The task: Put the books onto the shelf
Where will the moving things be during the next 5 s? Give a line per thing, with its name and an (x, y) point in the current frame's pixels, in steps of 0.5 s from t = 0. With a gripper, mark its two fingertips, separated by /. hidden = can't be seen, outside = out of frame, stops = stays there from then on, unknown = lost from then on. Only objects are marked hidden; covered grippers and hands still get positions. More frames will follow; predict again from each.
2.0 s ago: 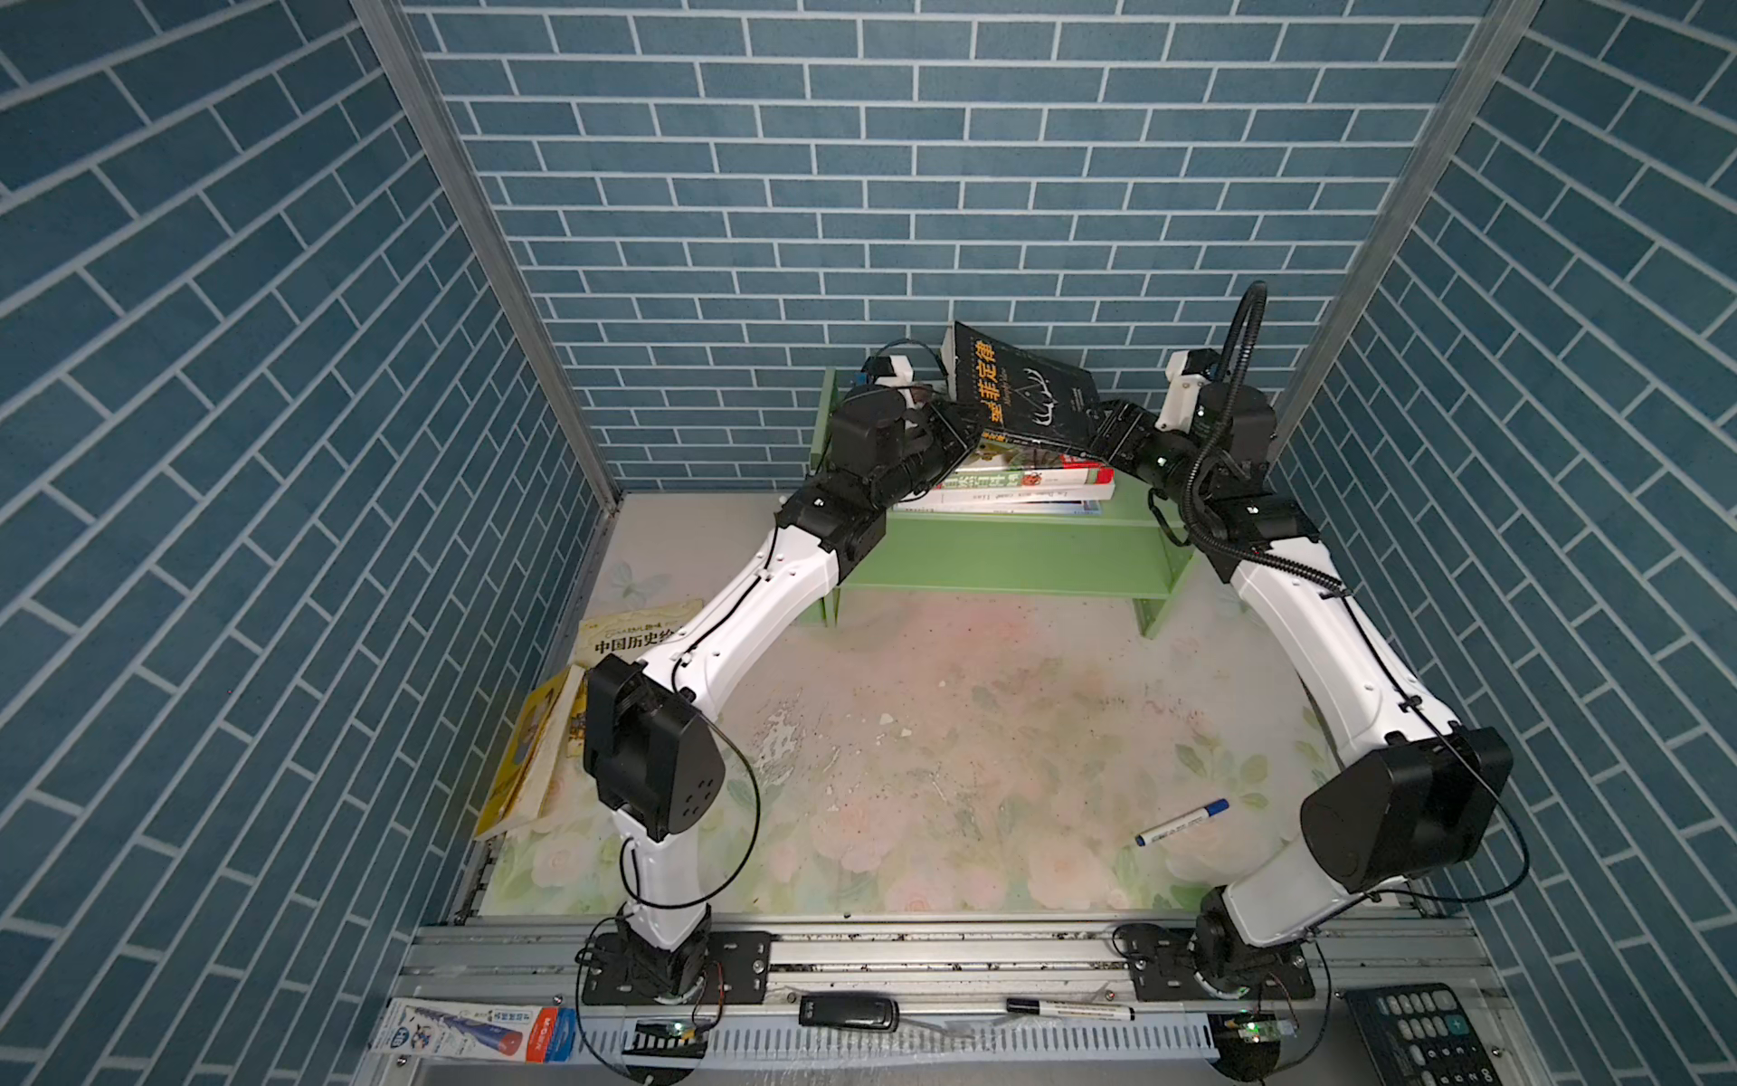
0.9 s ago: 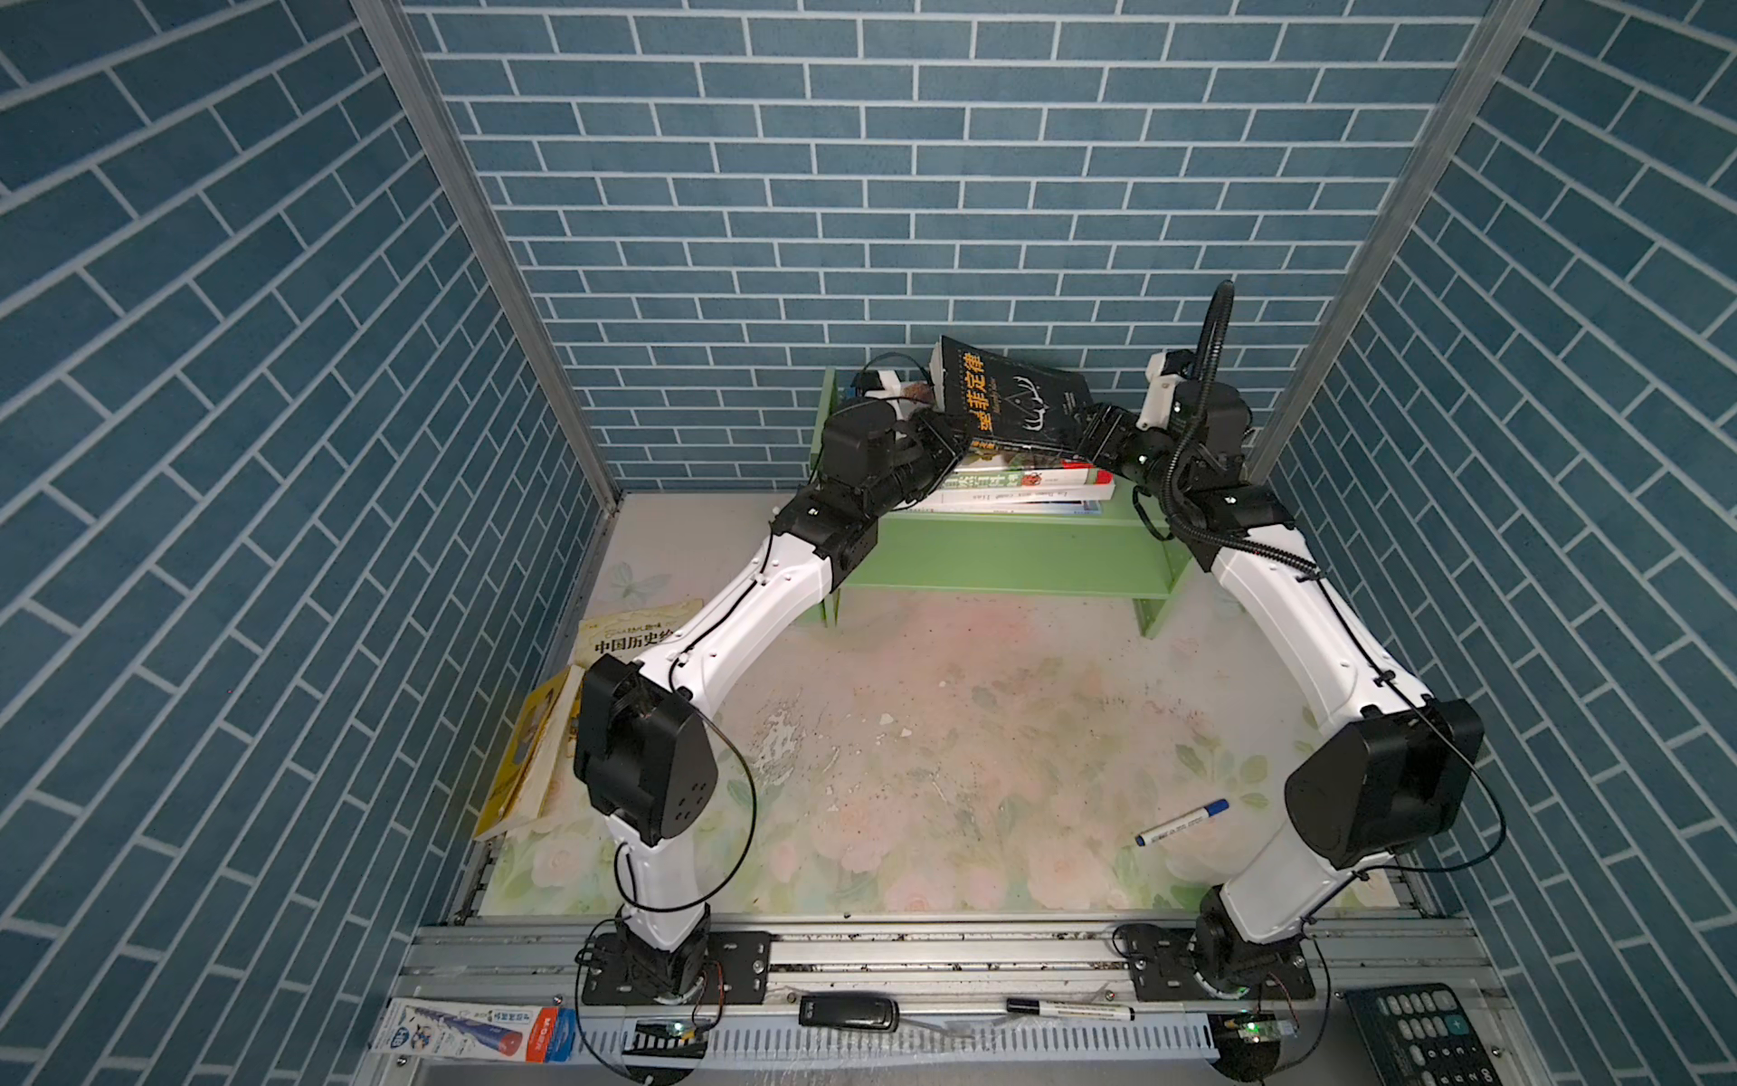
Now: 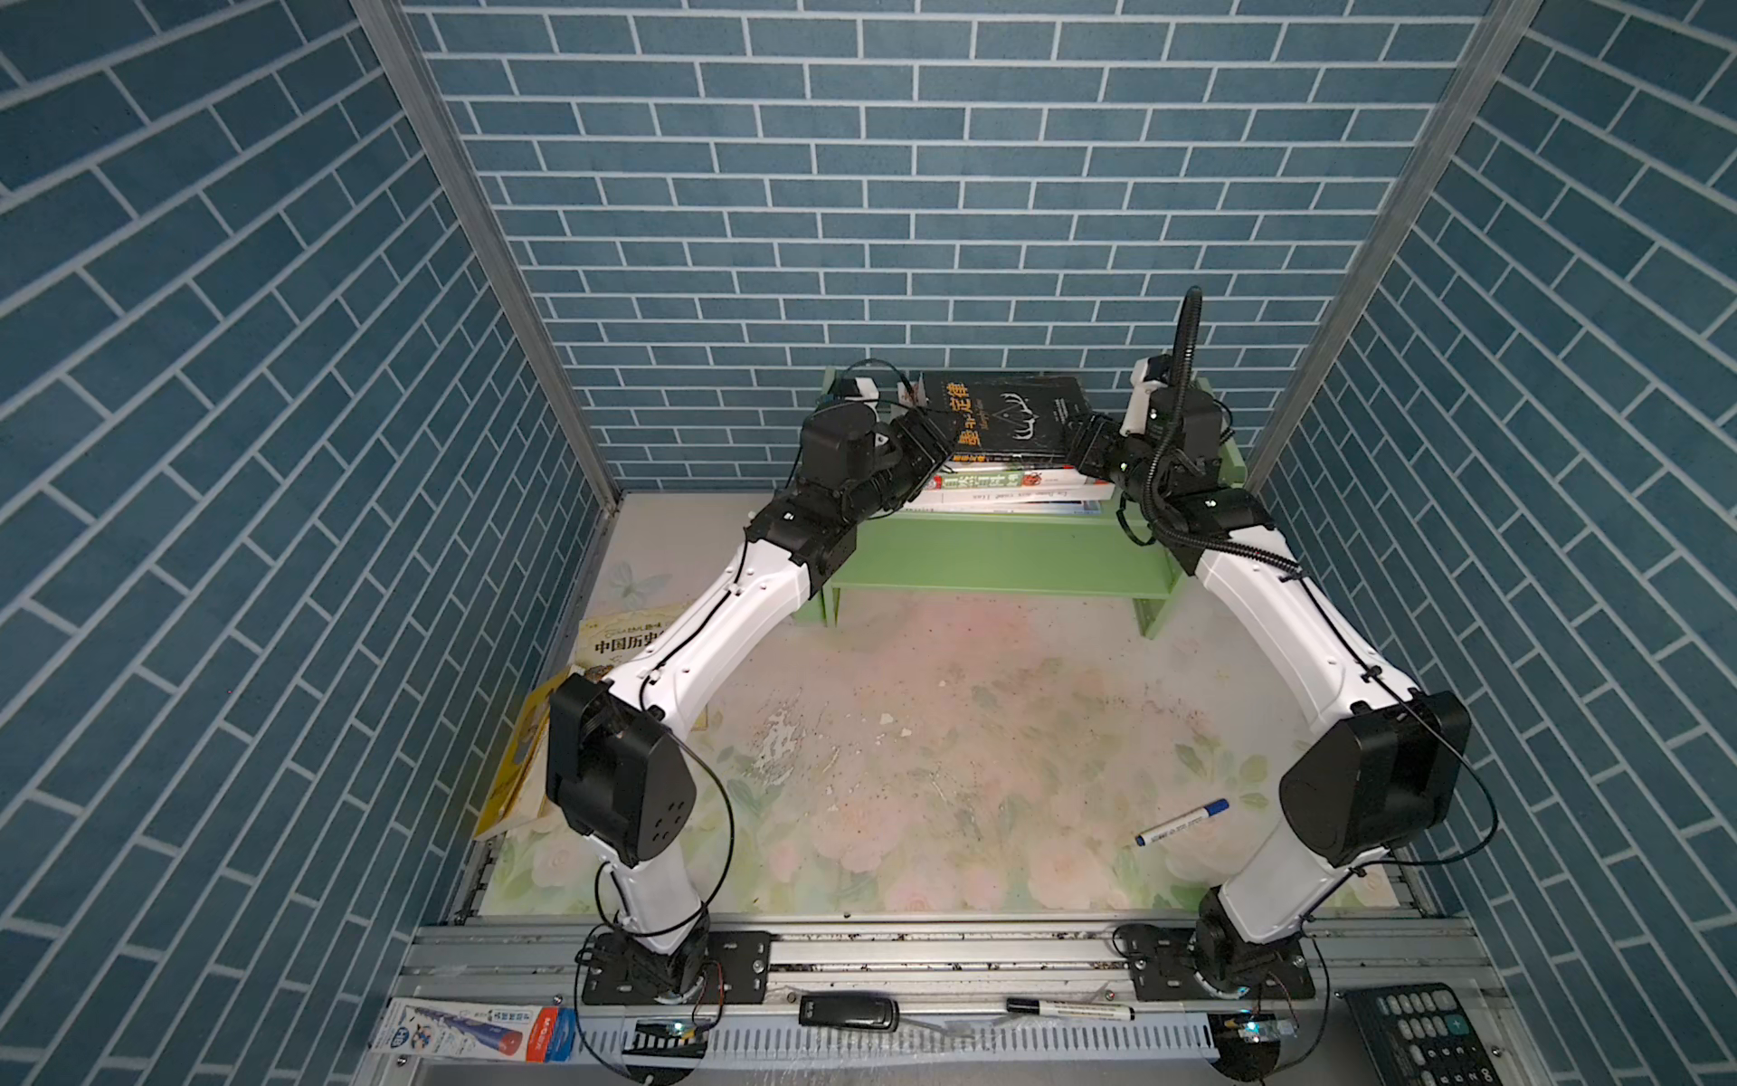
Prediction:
yellow illustrated history book: (641, 671) (641, 671) (641, 671) (641, 671) (641, 671) (641, 671) (641, 671) (648, 668) (679, 659) (716, 643) (736, 630)
robot's left gripper: (935, 446)/(959, 415) (880, 436)/(908, 403) (792, 469)/(837, 444) (639, 613)/(698, 569) (587, 706)/(628, 647) (592, 723)/(630, 664) (554, 708)/(596, 652) (571, 695)/(605, 646) (610, 684)/(646, 648) (665, 680)/(689, 649) (687, 667)/(699, 638)
robot's right gripper: (1071, 422)/(1110, 433) (1069, 422)/(1109, 433) (1112, 410)/(1162, 415) (1052, 550)/(1105, 557) (1005, 605)/(1054, 619) (989, 592)/(1039, 610) (993, 592)/(1043, 611) (971, 585)/(1020, 603) (883, 608)/(928, 618) (806, 627)/(846, 630) (766, 648)/(803, 649)

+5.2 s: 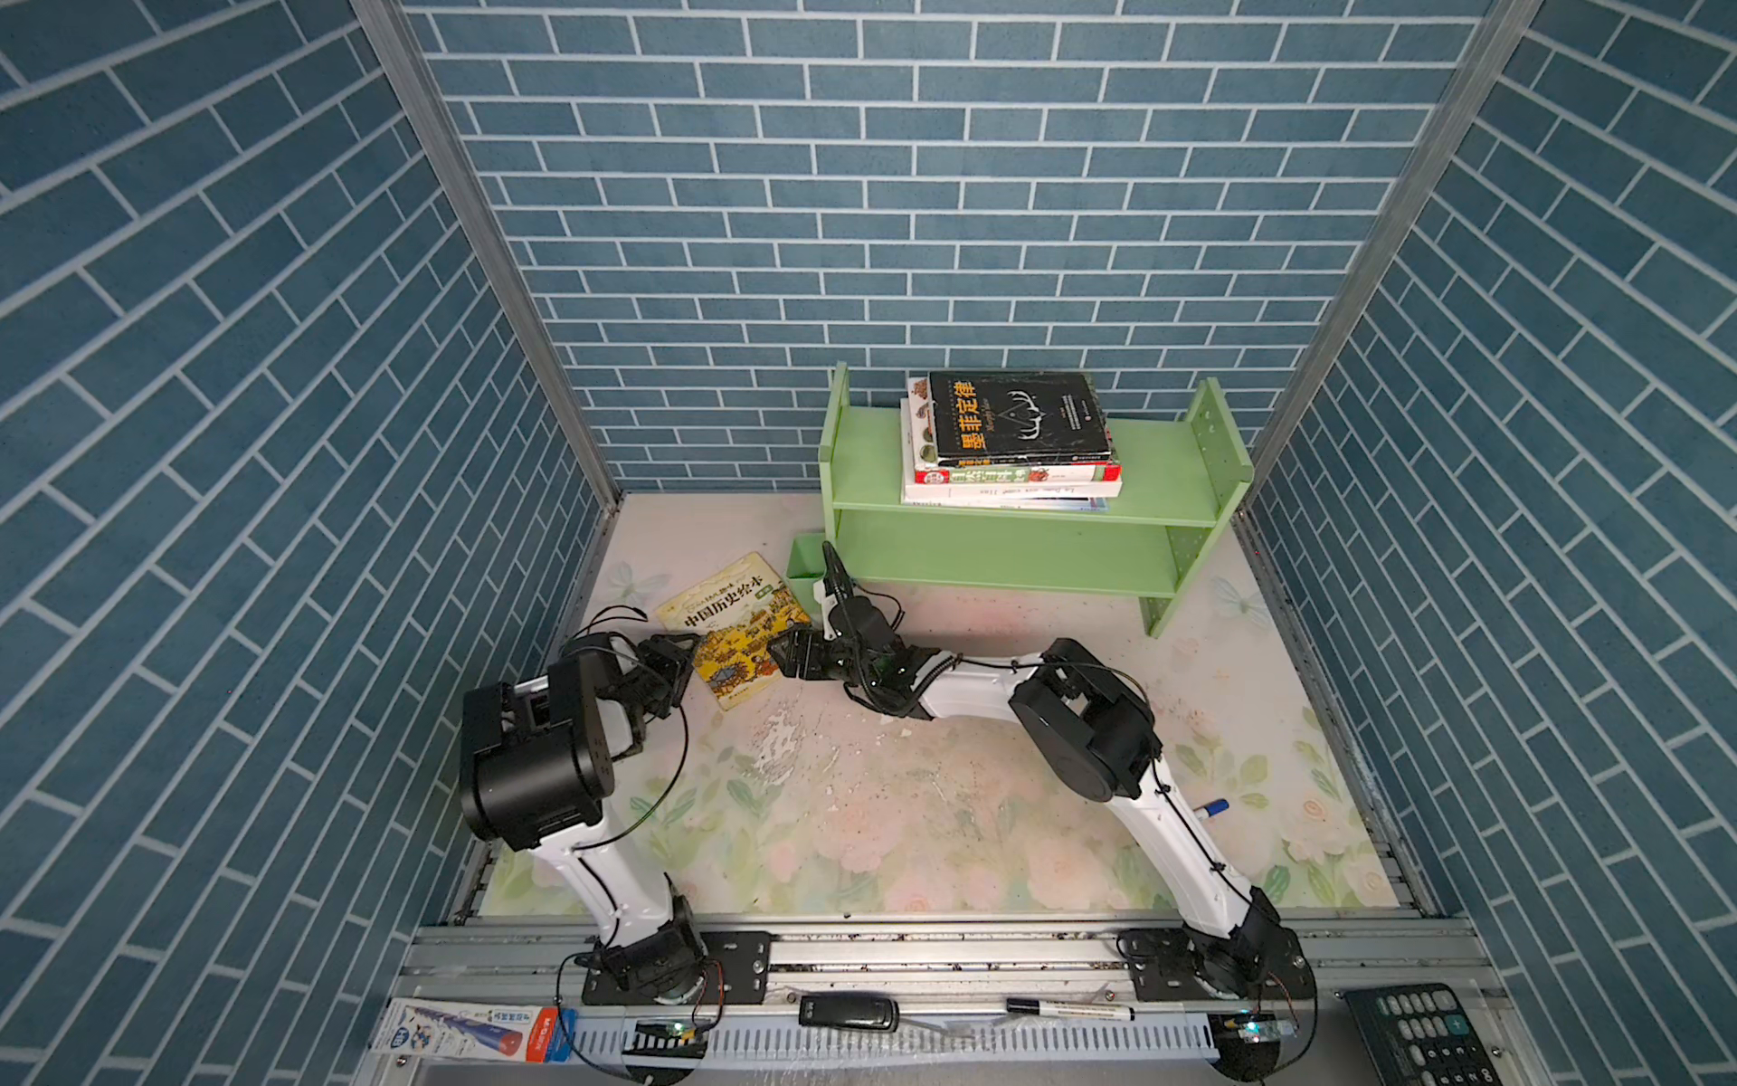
yellow illustrated history book: (741, 627) (738, 614) (735, 616) (726, 570) (698, 508) (825, 372) (1064, 288) (1090, 296) (1092, 310) (1112, 327) (1118, 353)
robot's left gripper: (693, 663)/(700, 636) (710, 637)/(707, 613) (719, 649)/(719, 635) (706, 615)/(707, 613) (683, 528)/(685, 526) (786, 413)/(788, 412) (1017, 321)/(1019, 321) (1043, 334)/(1044, 334) (1039, 346)/(1041, 345) (1059, 361)/(1060, 361) (1067, 408)/(1088, 404)
robot's right gripper: (768, 645)/(804, 646) (770, 644)/(806, 647) (773, 644)/(809, 647) (794, 599)/(832, 604) (870, 520)/(908, 526) (952, 500)/(982, 495) (981, 522)/(999, 509) (1039, 468)/(1044, 465) (1083, 416)/(1076, 419) (1132, 398)/(1127, 400) (1160, 393)/(1159, 394)

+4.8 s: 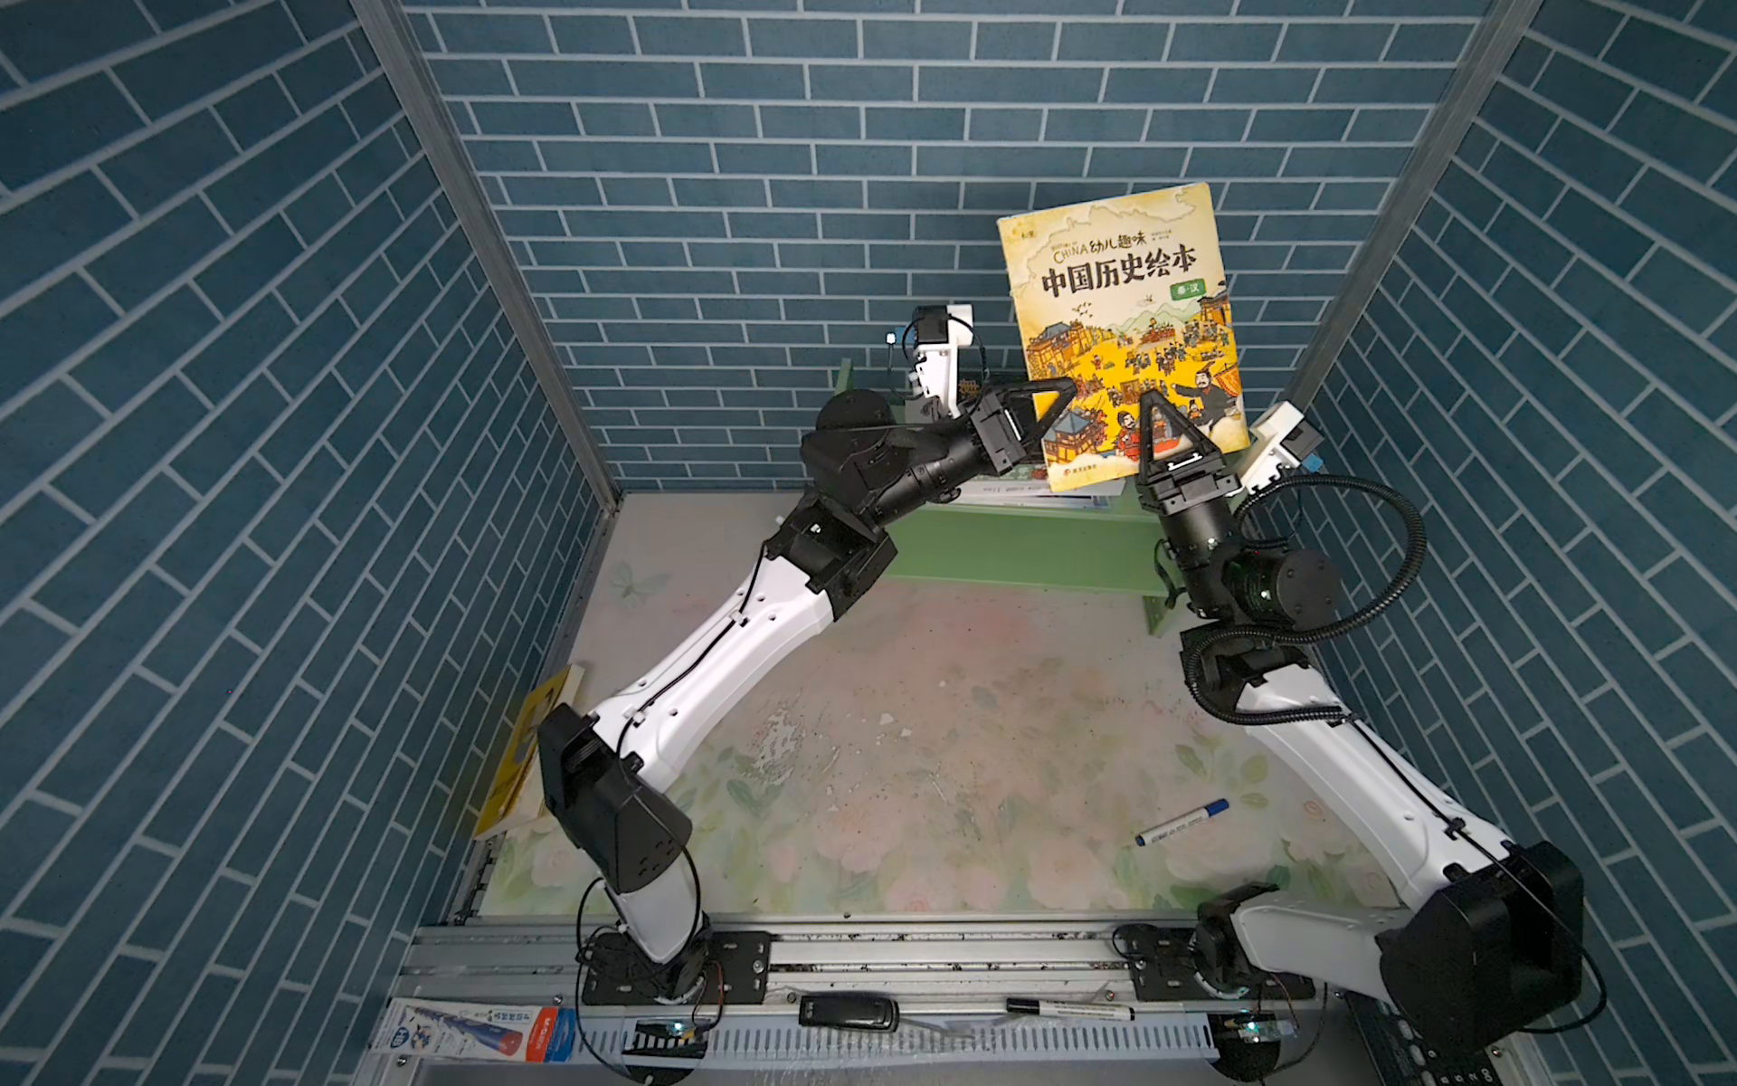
yellow illustrated history book: (1124, 337) (1110, 377) (1091, 411) (1073, 436) (1062, 420) (1043, 399) (1027, 536) (1016, 624) (1024, 605) (1029, 570) (1026, 566)
robot's left gripper: (1069, 386)/(1073, 385) (1028, 421)/(1058, 415) (954, 442)/(981, 431) (976, 446)/(983, 444) (982, 429)/(983, 428) (976, 393)/(977, 392) (973, 576)/(974, 576) (959, 639)/(960, 638) (981, 602)/(982, 601) (979, 573)/(980, 571) (979, 565)/(980, 564)
robot's right gripper: (1153, 392)/(1150, 394) (1155, 404)/(1155, 405) (1133, 425)/(1132, 426) (1127, 431)/(1127, 432) (1127, 411)/(1120, 423) (1137, 415)/(1144, 439) (1126, 557)/(1136, 578) (1123, 609)/(1135, 633) stops

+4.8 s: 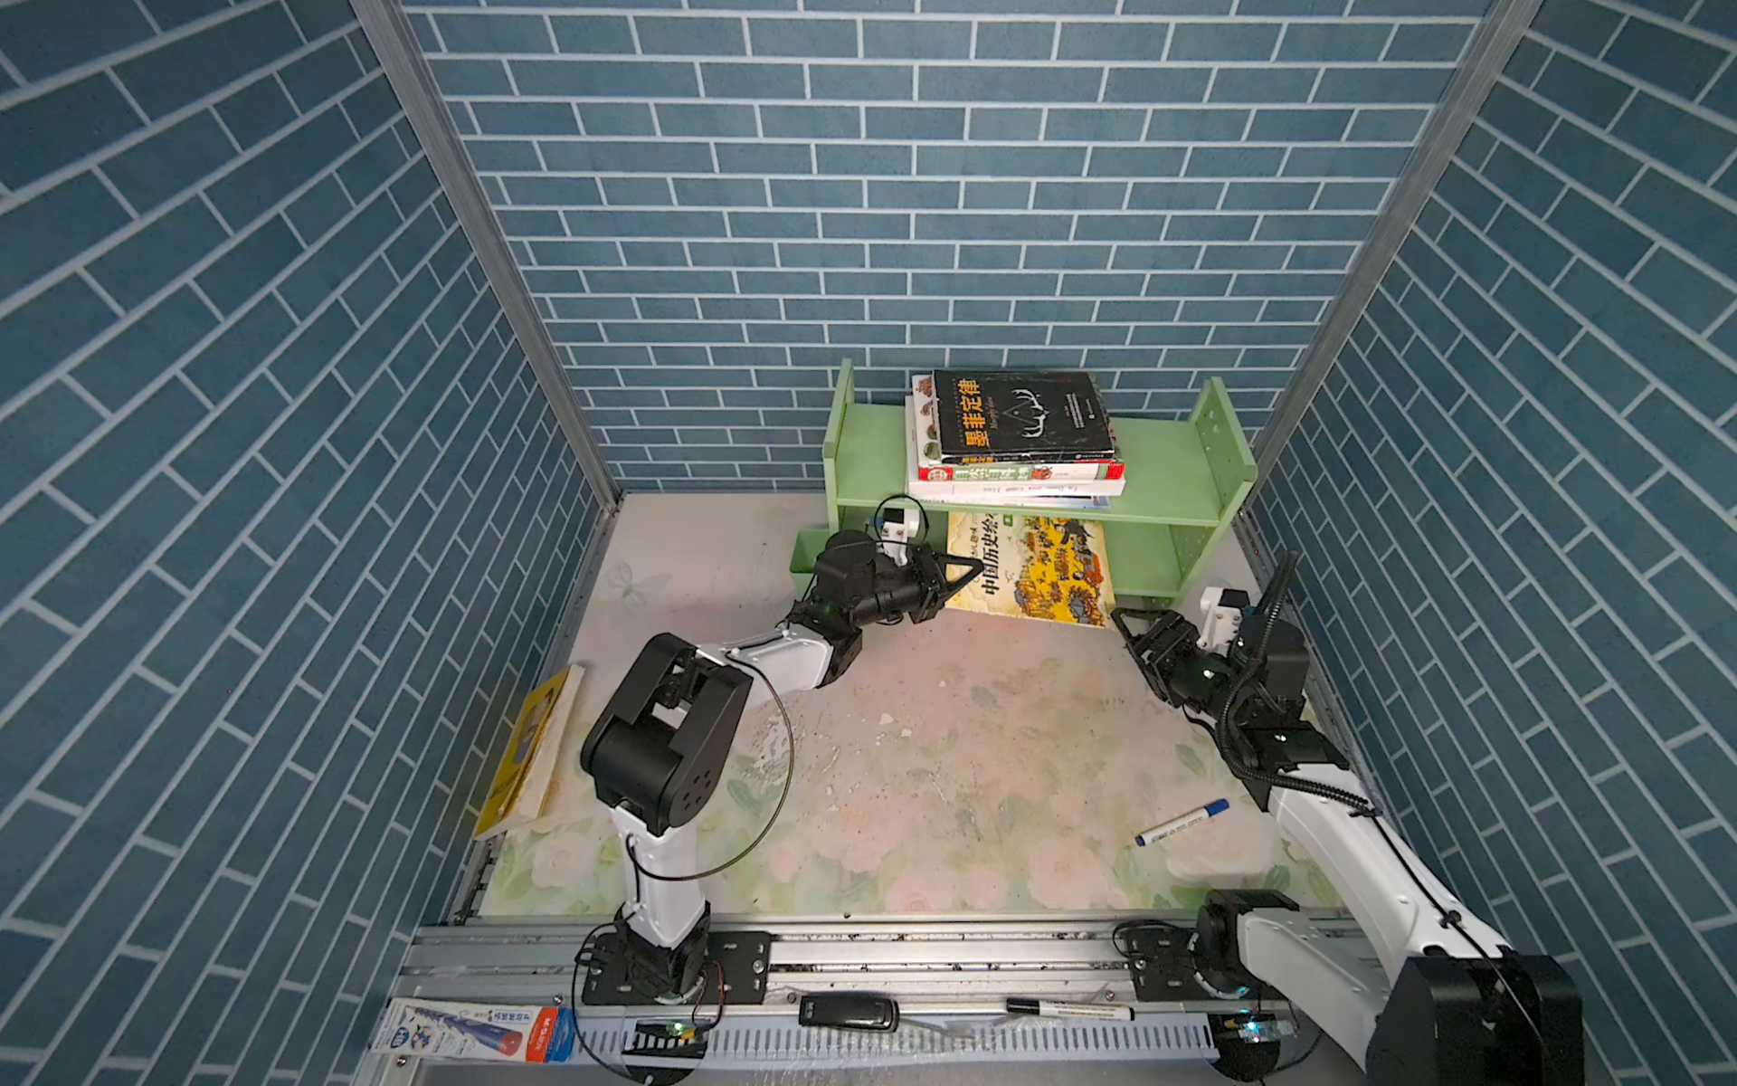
yellow illustrated history book: (1029, 565) (1023, 567) (1022, 564) (1021, 562) (1019, 559) (1022, 545) (1008, 542) stops
robot's left gripper: (980, 566)/(981, 565) (977, 570)/(978, 569) (977, 564)/(978, 562) (975, 564)/(978, 561) (952, 579)/(969, 560) (902, 603)/(932, 589) (888, 624)/(921, 610) stops
robot's right gripper: (1116, 613)/(1128, 641) (1103, 604)/(1111, 626) (1091, 593)/(1093, 606) (1092, 598)/(1092, 600) (1090, 590)/(1090, 591) (1079, 567)/(1079, 569) (1067, 563)/(1068, 564) (1063, 557)/(1063, 559) (1059, 561)/(1063, 569) (1061, 543)/(1084, 574) (1067, 554)/(1096, 580)

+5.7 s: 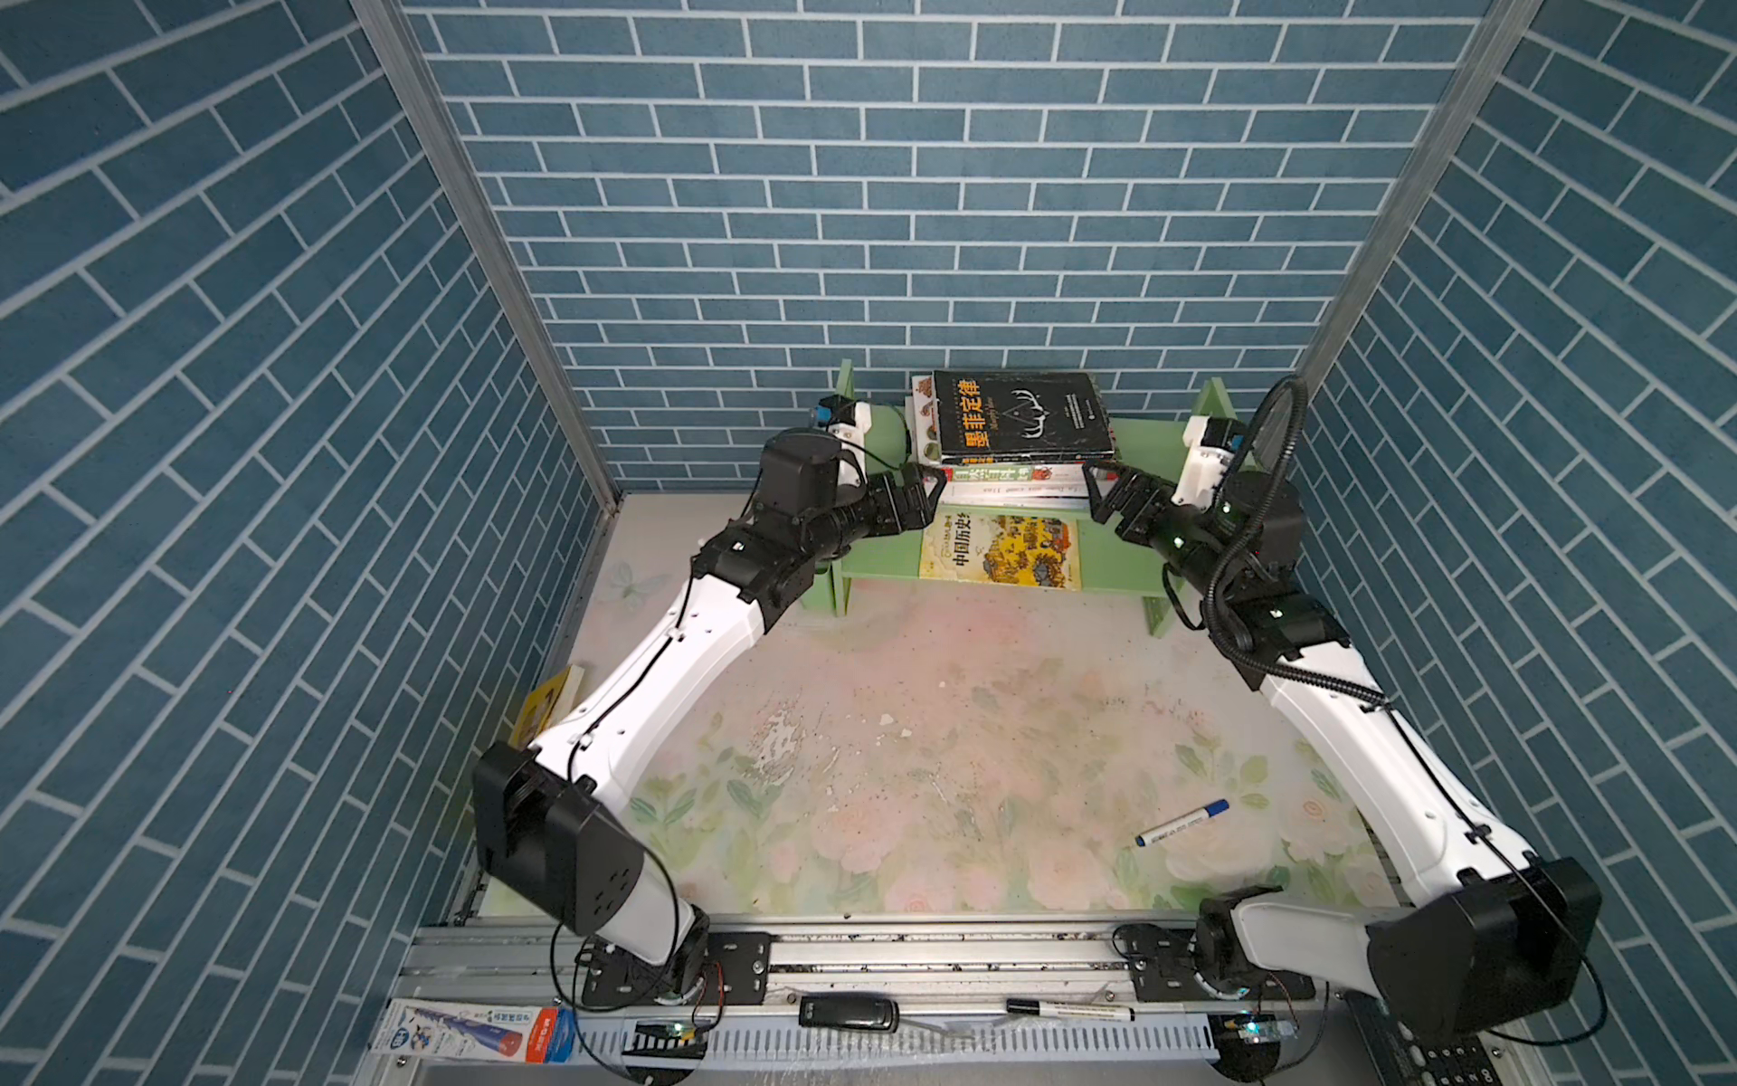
robot's left gripper: (884, 485)/(943, 477) (891, 460)/(943, 439) (902, 451)/(943, 420) (903, 453)/(943, 420) (904, 456)/(945, 422) (903, 457)/(944, 422) (903, 457)/(942, 422) (902, 457)/(941, 423) (902, 458)/(940, 423) (886, 454)/(931, 422) (820, 456)/(879, 435)
robot's right gripper: (1091, 463)/(1140, 480) (1118, 436)/(1157, 466) (1105, 442)/(1140, 473) (1091, 443)/(1121, 471) (1082, 452)/(1110, 476) (1077, 461)/(1106, 479) (1075, 463)/(1105, 479) (1073, 465)/(1104, 480) (1072, 465)/(1104, 480) (1067, 472)/(1105, 489) (1099, 469)/(1143, 485)

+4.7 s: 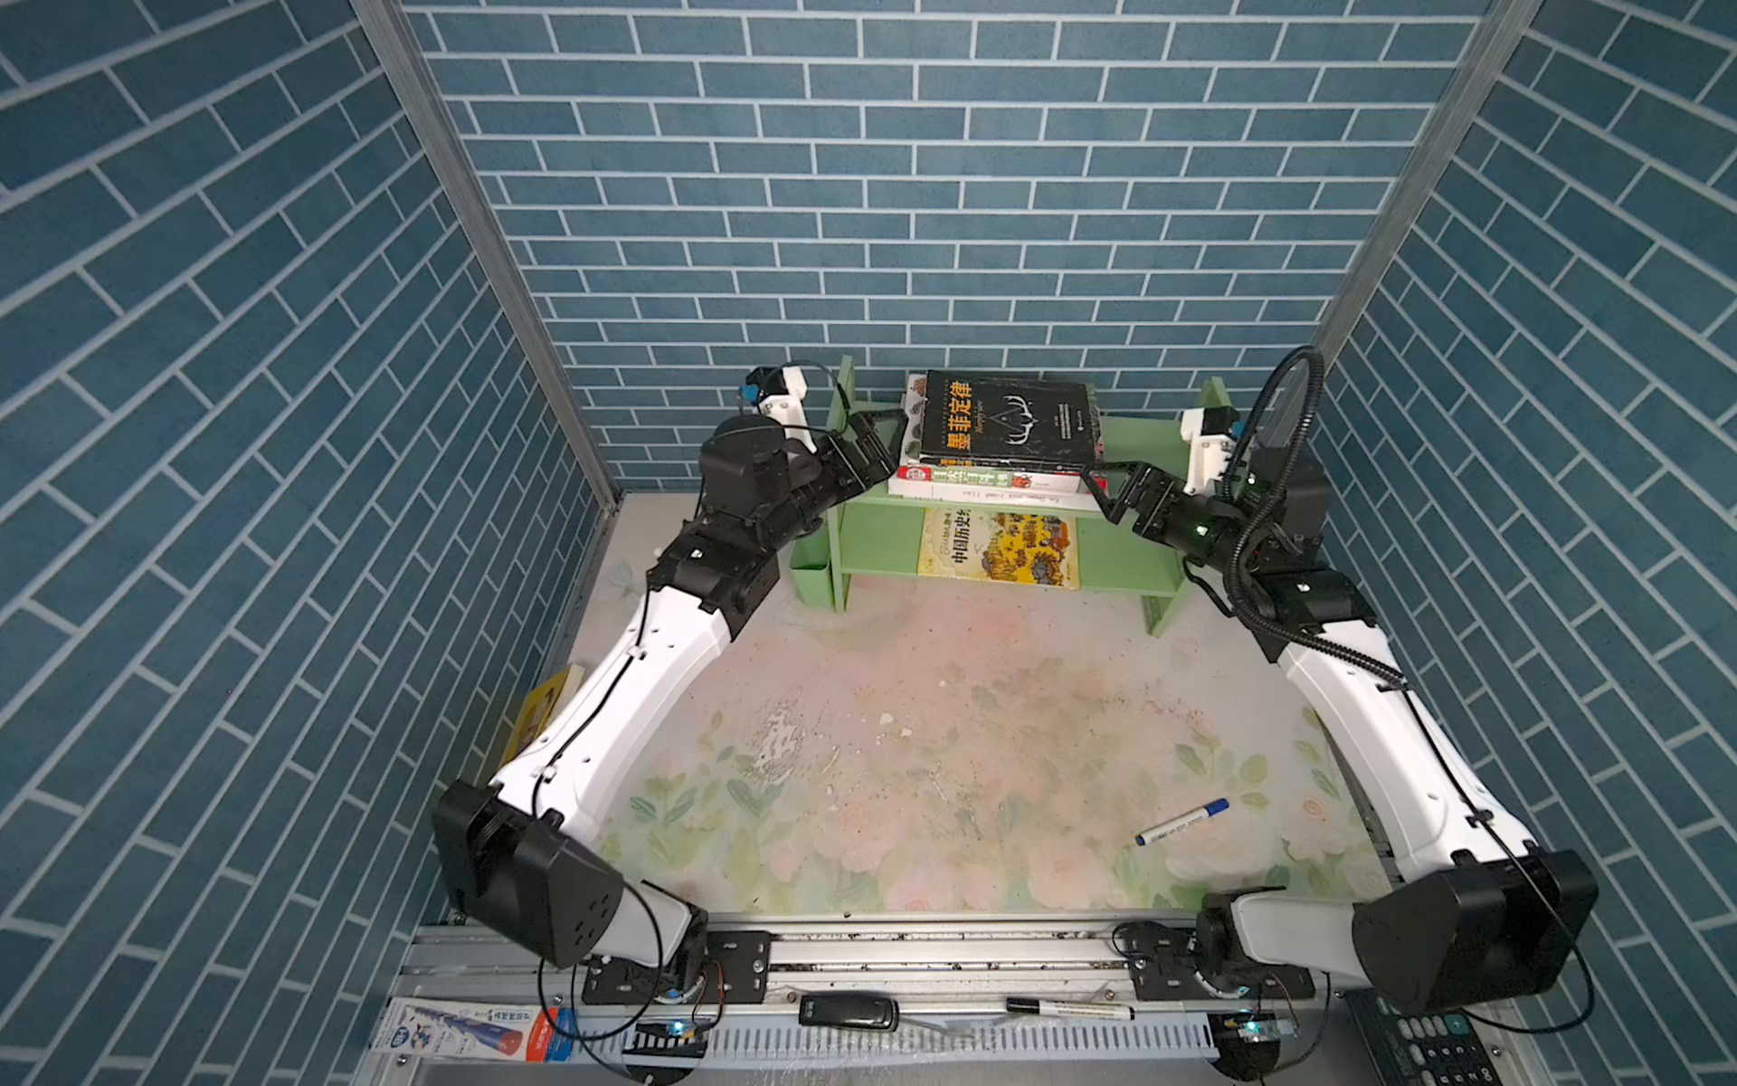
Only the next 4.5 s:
robot's left gripper: (853, 445)/(904, 417) (829, 477)/(887, 456) (882, 486)/(931, 459) (889, 469)/(936, 441) (905, 464)/(948, 435) (908, 465)/(953, 438) (882, 468)/(934, 442) (886, 477)/(938, 450) (899, 469)/(943, 439) (908, 470)/(947, 438)

